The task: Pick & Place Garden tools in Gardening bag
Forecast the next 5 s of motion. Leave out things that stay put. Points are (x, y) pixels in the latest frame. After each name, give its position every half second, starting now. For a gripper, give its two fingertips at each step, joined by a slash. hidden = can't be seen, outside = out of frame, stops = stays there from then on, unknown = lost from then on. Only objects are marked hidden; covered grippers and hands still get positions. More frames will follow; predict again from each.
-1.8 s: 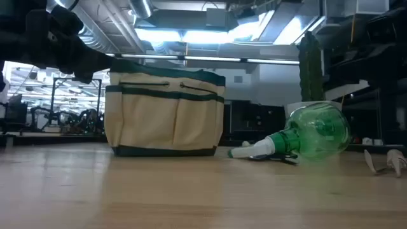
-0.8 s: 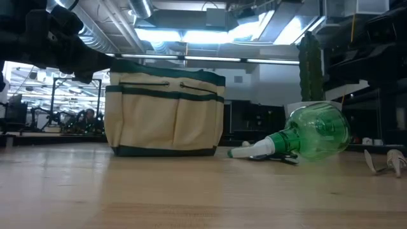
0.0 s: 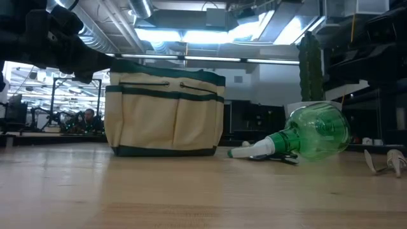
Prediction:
right gripper: (389, 132)/(406, 132) (389, 132)/(406, 132) (390, 130)/(406, 129) (390, 128)/(406, 126) (390, 125)/(406, 122) (388, 112)/(406, 108) (383, 94)/(406, 89) (387, 93)/(406, 85) (404, 128)/(406, 123) (392, 145)/(406, 145) (393, 153)/(406, 152)

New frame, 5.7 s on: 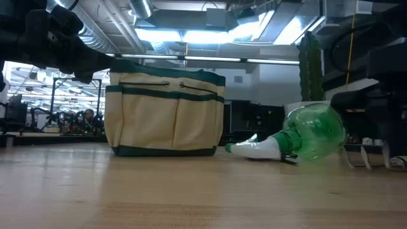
hand rake with wooden handle: (387, 160) (387, 141) (358, 104) (299, 77) (273, 71) (268, 70) (259, 57) (249, 44) (229, 31) (210, 11) (197, 22)
right gripper: (394, 163)/(406, 163) (401, 148)/(406, 146) (362, 103)/(370, 97) (295, 74)/(300, 70) (265, 66)/(269, 64) (259, 65)/(263, 62) (250, 50)/(254, 48) (241, 36)/(245, 34) (221, 23)/(224, 21) (202, 4)/(207, 4) (189, 13)/(193, 11)

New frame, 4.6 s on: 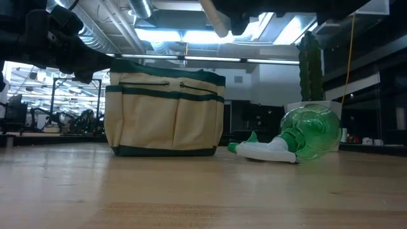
hand rake with wooden handle: (207, 7) (194, 25) (200, 22) (198, 19) (200, 24) (193, 19) (178, 26) (171, 42) (174, 59) (181, 69) hidden
right gripper: (200, 0)/(204, 0) (186, 16)/(190, 14) (192, 13)/(196, 11) (193, 13)/(196, 11) (191, 19)/(195, 17) (184, 9)/(188, 7) (171, 20)/(175, 18) (166, 38)/(170, 36) (172, 58)/(176, 55) (180, 59)/(186, 56) (211, 46)/(216, 42)

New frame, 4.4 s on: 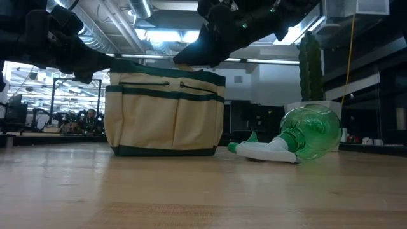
green spray bottle: (294, 136) (294, 136) (294, 136) (294, 136) (294, 136) (295, 136) (299, 137) (306, 136) (316, 118) (318, 61) (292, 19)
right gripper: (174, 61)/(180, 59) (205, 48)/(210, 45) (236, 36)/(240, 32) (267, 66)/(256, 54) (296, 107)/(277, 116) (291, 122)/(269, 125) (298, 144)/(273, 139) (299, 153)/(279, 145) (300, 132)/(288, 125) (293, 58)/(290, 53) (260, 8)/(263, 4)

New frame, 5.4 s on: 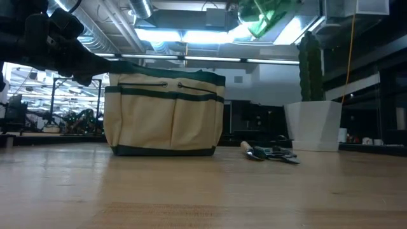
beige and green gardening bag: (164, 111) (164, 111) (164, 111) (164, 111) (164, 111) (169, 113) (175, 113) (178, 114) stops
green spray bottle: (262, 5) (229, 10) (202, 19) (186, 31) (181, 39) (185, 51) (189, 61) (189, 71) (188, 75) (186, 78) (180, 87)
right gripper: (237, 0)/(240, 0) (203, 0)/(207, 0) (178, 1)/(182, 0) (161, 6)/(166, 4) (155, 13)/(159, 11) (162, 39)/(166, 37) (164, 51)/(169, 49) (167, 58)/(174, 56) (179, 46)/(185, 45) (195, 49)/(199, 48) (190, 68)/(194, 67)

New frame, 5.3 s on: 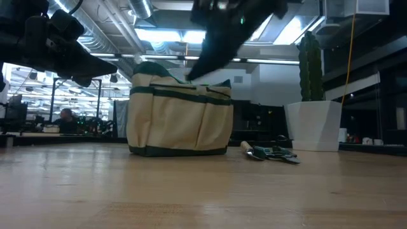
green spray bottle: (177, 93) (175, 98) (170, 100) stops
right gripper: (186, 79)/(190, 78) (189, 84)/(193, 83) (184, 55)/(188, 54) outside outside (308, 49)/(313, 48) (278, 106)/(284, 106) (275, 132)/(271, 130) (283, 140)/(266, 137) (282, 148)/(269, 145) (280, 154)/(272, 151)

